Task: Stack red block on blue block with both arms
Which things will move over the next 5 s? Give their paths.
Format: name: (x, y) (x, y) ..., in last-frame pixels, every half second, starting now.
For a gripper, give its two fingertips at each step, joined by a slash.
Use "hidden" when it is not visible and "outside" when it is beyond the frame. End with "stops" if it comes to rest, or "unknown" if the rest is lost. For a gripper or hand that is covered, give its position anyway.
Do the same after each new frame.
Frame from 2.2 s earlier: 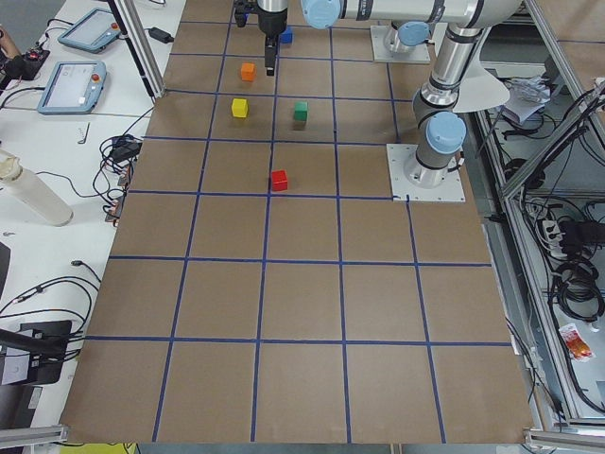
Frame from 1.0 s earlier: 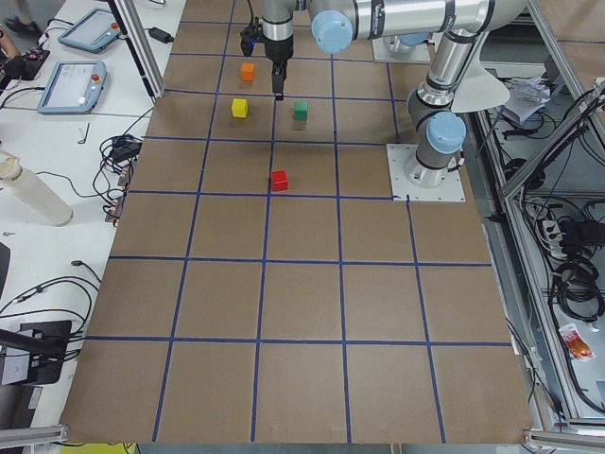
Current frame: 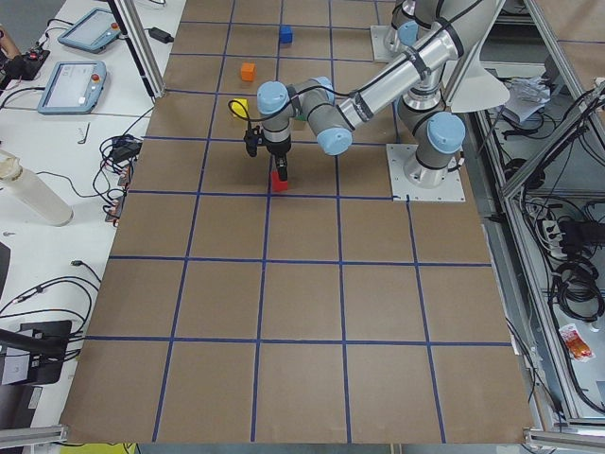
red block: (279, 181) (279, 181) (279, 179) (275, 159) (274, 134) (273, 109) (272, 89) stops
robot's left gripper: (284, 180)/(281, 159) (282, 190)/(279, 170) (282, 189)/(279, 175) (276, 165)/(275, 154) (273, 111)/(275, 102) (276, 98)/(279, 89) (271, 94)/(274, 83) (261, 84)/(266, 67) (264, 83)/(270, 64) (274, 82)/(278, 63) (279, 86)/(283, 67)
robot's right gripper: outside outside outside outside outside outside outside outside outside outside (276, 11)/outside

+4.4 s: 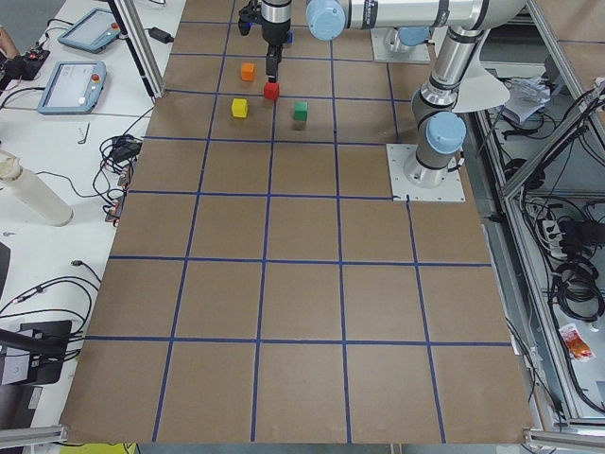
red block: (271, 90) (271, 90) (271, 90) (271, 90) (271, 90) (271, 90) (271, 90) (271, 84) (270, 68) (269, 52) hidden
robot's right gripper: outside (278, 5)/outside (265, 34)/(272, 22) (263, 58)/(270, 46) (265, 76)/(272, 64) (267, 88)/(274, 75) (269, 94)/(276, 82) (272, 96)/(277, 87) (271, 85)/(276, 78) (267, 51)/(271, 44) (274, 16)/(276, 9)

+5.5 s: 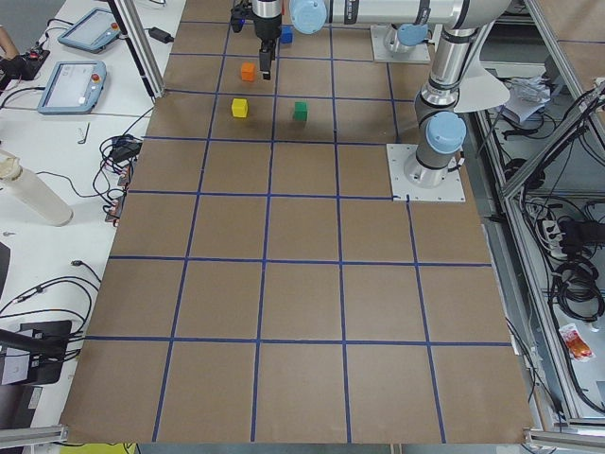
robot's right gripper: (279, 11)/(280, 3) (280, 10)/(280, 3) (281, 15)/(279, 8) (284, 21)/(282, 14) (285, 24)/(283, 17) (286, 26)/(284, 19) (286, 26)/(285, 19) (286, 26)/(285, 20) (287, 26)/(285, 20) (287, 27)/(285, 19) (284, 20)/(282, 9)

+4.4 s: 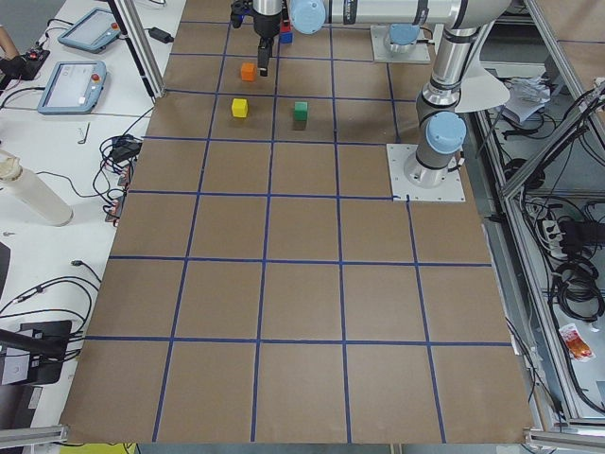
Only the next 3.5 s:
robot's right gripper: (287, 27)/(285, 19) (285, 23)/(283, 12) outside outside outside outside outside outside

